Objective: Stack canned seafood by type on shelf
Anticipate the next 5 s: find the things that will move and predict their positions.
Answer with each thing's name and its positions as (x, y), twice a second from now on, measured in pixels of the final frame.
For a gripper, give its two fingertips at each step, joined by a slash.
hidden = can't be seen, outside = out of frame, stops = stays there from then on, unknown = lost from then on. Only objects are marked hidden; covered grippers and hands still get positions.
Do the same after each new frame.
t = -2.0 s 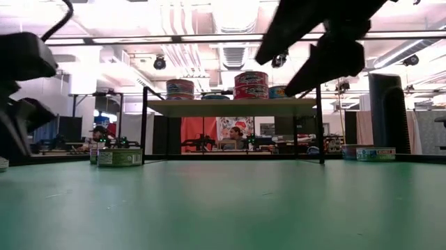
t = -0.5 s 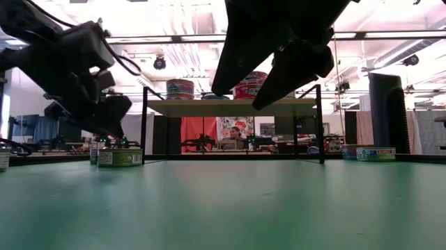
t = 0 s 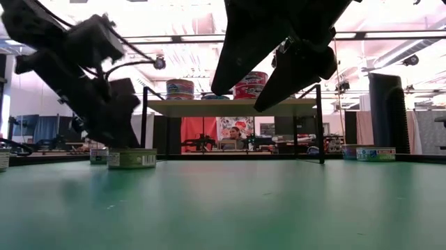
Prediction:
green albacore tuna can: (132, 158) (101, 163) (85, 165) (93, 165) (98, 165) (101, 165) (104, 166) (79, 169) (78, 169) (90, 164) (115, 142)
robot's left gripper: (120, 159)/(130, 160) (94, 144)/(88, 139) outside (66, 176)/(55, 179) (86, 163)/(79, 166) (66, 177)/(53, 180) (82, 165)/(72, 169) (37, 151)/(13, 151) (45, 181)/(22, 184) (73, 174)/(59, 178) (74, 166)/(60, 170)
robot's right gripper: (213, 106)/(252, 120) (201, 135)/(242, 138) (173, 165)/(214, 157) (135, 178)/(180, 172) (141, 166)/(184, 159) (163, 141)/(205, 133) (139, 144)/(188, 142) (125, 141)/(177, 137) (42, 170)/(120, 164) (45, 181)/(117, 174) (63, 174)/(125, 166)

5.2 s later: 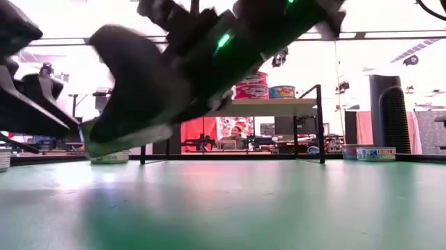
green albacore tuna can: (125, 133) (225, 62) (252, 64) (280, 67) (302, 70) (301, 73) (294, 83) (288, 89) (286, 90) (282, 92) (282, 91)
robot's left gripper: (80, 133)/(67, 134) (91, 107)/(81, 110) (156, 128)/(154, 130) (189, 111)/(189, 113) (201, 51)/(200, 54) (213, 26)/(216, 27) (255, 38)/(253, 36) (263, 44)/(263, 44) (263, 32)/(260, 30) (269, 45)/(268, 43) (273, 62)/(273, 58)
robot's right gripper: (93, 145)/(141, 135) (208, 70)/(229, 73) (278, 57)/(291, 55) (294, 71)/(308, 66) (294, 79)/(306, 75) (294, 81)/(305, 76) (287, 93)/(298, 90) (280, 96)/(292, 94) (278, 98)/(288, 100) (278, 103)/(288, 103) (276, 98)/(288, 98)

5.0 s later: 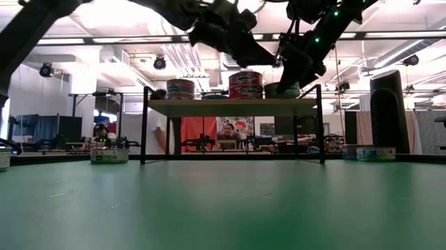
green albacore tuna can: (282, 91) (281, 92) (280, 92) (279, 92) (276, 92) (280, 92) (282, 92) (284, 92) (290, 93) stops
red seafood can: (245, 79) (241, 79) (237, 80) (231, 80) stops
red seafood can: (245, 92) (241, 92) (237, 92) (231, 92) stops
robot's left gripper: (273, 62)/(273, 58) (281, 73)/(281, 73) (279, 84)/(279, 84) (277, 89)/(277, 89) (270, 93)/(270, 93) (280, 86)/(280, 86) (273, 37)/(273, 37) (241, 29)/(241, 29) (242, 37)/(242, 37) (214, 33)/(214, 33) (199, 62)/(199, 62)
robot's right gripper: (276, 98)/(288, 98) (276, 104)/(287, 105) (277, 104)/(287, 104) (275, 102)/(286, 103) (283, 106)/(293, 105) (290, 84)/(298, 86) (279, 81)/(291, 84) (282, 97)/(293, 93) (290, 99)/(303, 91) (287, 83)/(300, 77) (281, 72)/(294, 69)

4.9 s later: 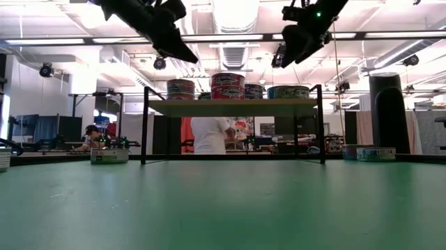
red seafood can: (228, 80) (228, 80) (231, 79) (235, 79) (242, 80) (244, 80) (248, 80) stops
red seafood can: (228, 92) (228, 92) (231, 92) (235, 92) (242, 92) (244, 92) (248, 93) stops
robot's left gripper: (197, 62)/(197, 62) (203, 84)/(203, 84) (209, 96)/(209, 96) (215, 93)/(215, 93) (223, 87)/(223, 87) (226, 84)/(226, 84) (231, 85)/(231, 85) (223, 88)/(223, 88) (209, 81)/(209, 81) (197, 75)/(197, 75) (183, 65)/(183, 65)
robot's right gripper: (282, 73)/(295, 69) (292, 55)/(303, 52) (313, 43)/(327, 44) (311, 49)/(325, 49) (308, 59)/(320, 59) (307, 59)/(320, 60) (284, 67)/(296, 70) (251, 76)/(264, 77) (249, 80)/(262, 79) (245, 60)/(258, 60) (235, 14)/(244, 22)

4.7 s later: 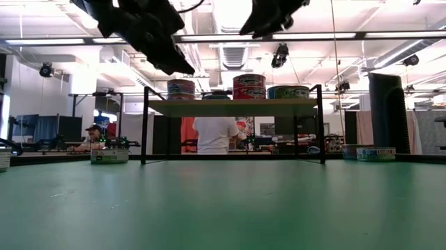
green albacore tuna can: (1, 160) (1, 160) (1, 160) (1, 160) (1, 160) (55, 160) (111, 161) (134, 164) (152, 165) (169, 165) (185, 166)
robot's left gripper: (193, 72)/(193, 72) (166, 78)/(166, 78) (87, 123)/(87, 123) (12, 117)/(12, 117) outside outside (95, 123)/(95, 123) (50, 161)/(50, 161) (85, 180)/(81, 182) (114, 185)/(89, 195) (156, 179)/(131, 186)
robot's right gripper: (240, 40)/(252, 42) (232, 3)/(240, 18) (201, 12)/(213, 38) outside (218, 4)/(234, 16) outside/(234, 8) (224, 1)/(238, 17) (267, 61)/(274, 78) (253, 124)/(251, 122) (242, 143)/(254, 142) (181, 187)/(208, 178)

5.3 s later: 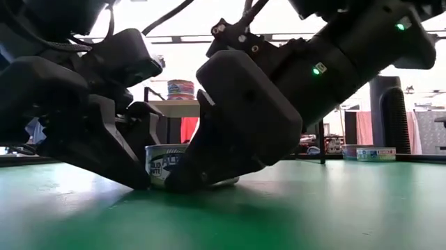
green albacore tuna can: (192, 165) (194, 165) (212, 111) (261, 57) (286, 55) (292, 54) (292, 60) (292, 69) (290, 79) stops
robot's left gripper: (170, 196)/(148, 211) (176, 187)/(155, 198) (166, 105)/(146, 96) (178, 14)/outside (186, 67)/(171, 52) (202, 15)/(193, 3) (243, 10)/outside (285, 35)/(280, 25) (302, 60)/(301, 55) (300, 69)/(300, 66) (299, 63)/(300, 61)
robot's right gripper: (156, 210)/(193, 191) (158, 192)/(195, 181) (188, 134)/(210, 138) (251, 61)/(257, 73) (285, 61)/(290, 64) (288, 67)/(292, 70) (290, 66)/(290, 72) (293, 79)/(292, 84) (287, 90)/(287, 94) stops

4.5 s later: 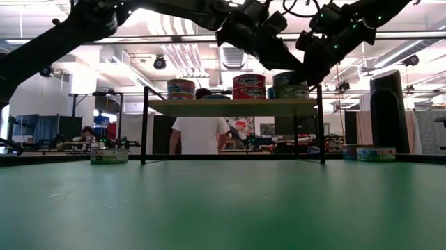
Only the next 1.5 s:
robot's left gripper: (300, 69)/(300, 66) (299, 63)/(300, 61) (288, 59)/(288, 59) (293, 68)/(293, 68)

